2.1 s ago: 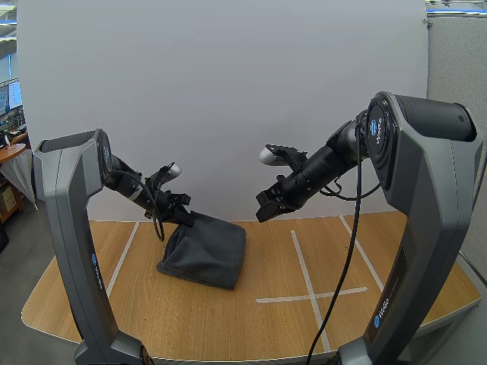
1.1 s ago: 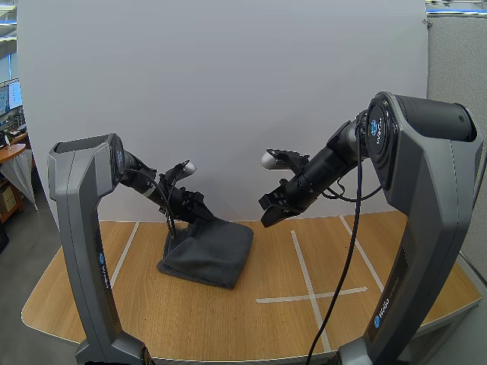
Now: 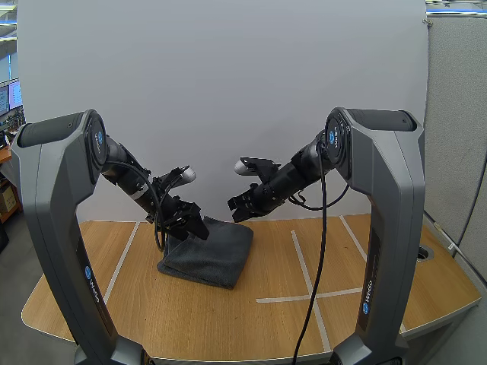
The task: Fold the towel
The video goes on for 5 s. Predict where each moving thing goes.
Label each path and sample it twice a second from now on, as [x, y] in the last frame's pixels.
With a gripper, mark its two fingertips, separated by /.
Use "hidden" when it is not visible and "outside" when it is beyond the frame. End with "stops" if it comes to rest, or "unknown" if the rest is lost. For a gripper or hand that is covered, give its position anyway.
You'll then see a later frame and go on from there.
dark gray towel: [206, 253] [206, 253] [206, 253] [205, 254] [203, 254] [203, 254] [204, 254] [204, 254] [204, 254] [207, 257] [214, 266]
left gripper: [207, 236]/[186, 239] [196, 244]/[182, 247] [185, 252]/[179, 255] [178, 255]/[169, 258] [172, 255]/[156, 258] [162, 252]/[149, 255] [152, 247]/[149, 251] [166, 248]/[163, 252] [179, 249]/[175, 253] [181, 261]/[178, 264] [189, 280]/[186, 284]
right gripper: [234, 218]/[236, 222] [232, 227]/[234, 231] [230, 237]/[232, 240] [228, 241]/[230, 244] [227, 241]/[229, 245] [225, 233]/[227, 237] [223, 224]/[226, 229] [222, 242]/[225, 246] [219, 250]/[222, 255] [217, 265]/[220, 269] [230, 273]/[233, 277]

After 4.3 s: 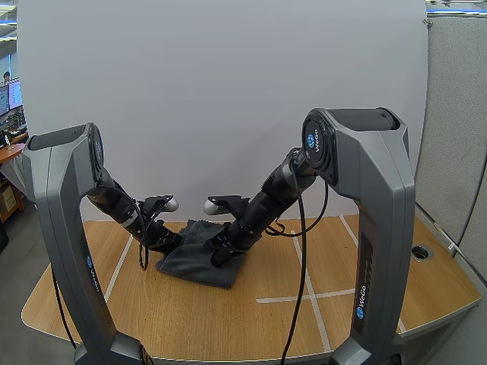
dark gray towel: [204, 254] [211, 262] [219, 272] [231, 277] stops
left gripper: [178, 252]/[175, 255] [186, 274]/[183, 278] [194, 289]/[190, 293] [202, 289]/[199, 292] [202, 256]/[198, 260] [200, 253]/[197, 257] [199, 274]/[196, 278] [199, 295]/[195, 298] [201, 279]/[197, 283] [212, 273]/[207, 278] [220, 292]/[215, 296]
right gripper: [213, 262]/[216, 267] [224, 269]/[227, 273] [240, 279]/[243, 283] [248, 287]/[252, 292] [249, 279]/[253, 283] [253, 278]/[257, 282] [257, 287]/[261, 291] [261, 296]/[265, 300] [261, 288]/[265, 293] stops

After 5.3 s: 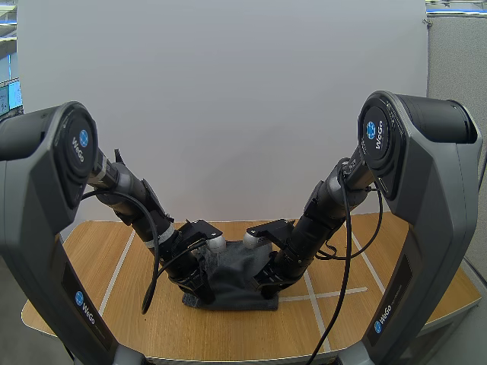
left gripper: [214, 300]/[208, 304] [213, 300]/[208, 305] [201, 279]/[196, 283] [196, 271]/[191, 275] [199, 265]/[195, 269] [200, 230]/[196, 234] [204, 240]/[200, 244] [206, 248]/[202, 252] [206, 251]/[202, 255] [202, 251]/[196, 254] [185, 256]/[170, 259]
right gripper: [263, 295]/[266, 300] [263, 294]/[266, 298] [262, 276]/[265, 281] [260, 272]/[264, 276] [259, 270]/[263, 275] [257, 240]/[261, 244] [270, 247]/[273, 251] [267, 237]/[270, 241] [266, 247]/[269, 251] [265, 246]/[271, 250] [264, 244]/[282, 248]

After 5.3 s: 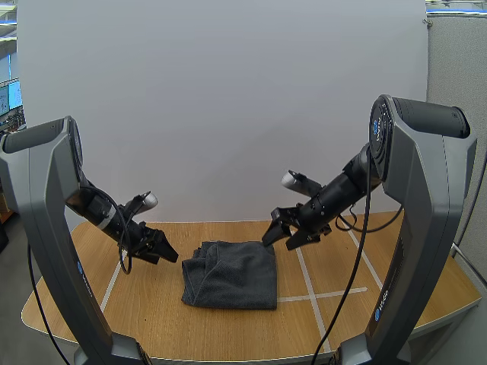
dark gray towel: [231, 275] [231, 275] [231, 275] [231, 275] [231, 275] [231, 275] [231, 275] [235, 275] [239, 275] [241, 274] [243, 274]
left gripper: [177, 259]/[157, 262] [194, 264]/[176, 268] [196, 263]/[178, 269] [196, 263]/[178, 269] [196, 263]/[178, 269] [196, 263]/[178, 269] [199, 263]/[185, 269] [217, 263]/[202, 270] [239, 263]/[221, 270] [240, 263]/[226, 269] [238, 265]/[232, 270]
right gripper: [264, 243]/[288, 247] [264, 262]/[288, 265] [270, 268]/[285, 271] [290, 267]/[294, 271] [291, 270]/[293, 275] [278, 272]/[280, 276] stops

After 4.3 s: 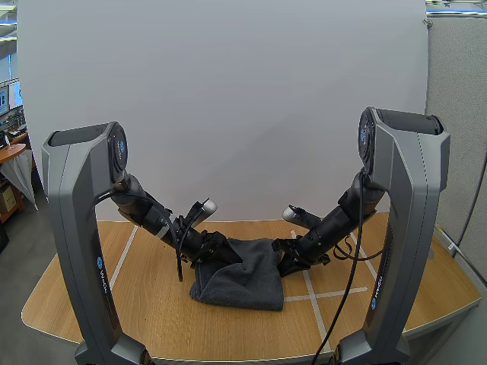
dark gray towel: [240, 275] [242, 274] [232, 264] [158, 240] [103, 232] [90, 228] [92, 230] [95, 233] stops
left gripper: [241, 262]/[224, 268] [239, 264]/[230, 270] [223, 253]/[218, 258] [154, 228]/[149, 233] [100, 220]/[95, 225] [87, 218]/[81, 223] [88, 224]/[83, 228] [94, 228]/[89, 232] [91, 228]/[85, 232] [94, 235]/[86, 238] [84, 231]/[75, 234]
right gripper: [275, 271]/[278, 276] [275, 272]/[278, 277] [274, 267]/[277, 271] [273, 253]/[276, 258] [271, 253]/[274, 257] [274, 248]/[277, 253] [279, 232]/[282, 237] [285, 214]/[288, 220] [288, 199]/[291, 206] stops

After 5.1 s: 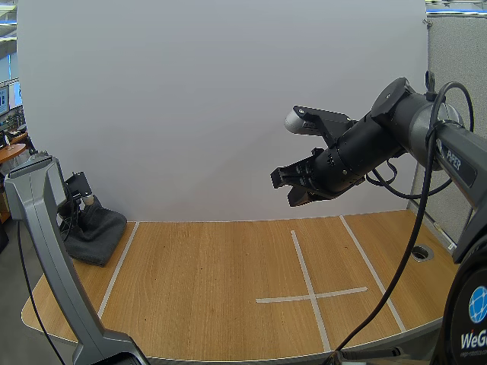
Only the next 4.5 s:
left gripper: [81, 230]/[72, 233] [88, 227]/[75, 232] [85, 233]/[79, 236] [87, 239]/[82, 242] [78, 200]/[75, 205] [54, 151]/[52, 158] [67, 103]/[64, 111] [77, 100]/[74, 108] [145, 89]/[140, 97] [146, 87]/[141, 97]
right gripper: [288, 199]/[291, 206] [288, 199]/[291, 206] [288, 199]/[291, 206] [288, 199]/[291, 206] [285, 198]/[288, 205] [281, 188]/[283, 195] [273, 174]/[275, 182] [277, 168]/[279, 176] [288, 121]/[288, 131] [286, 86]/[287, 102]

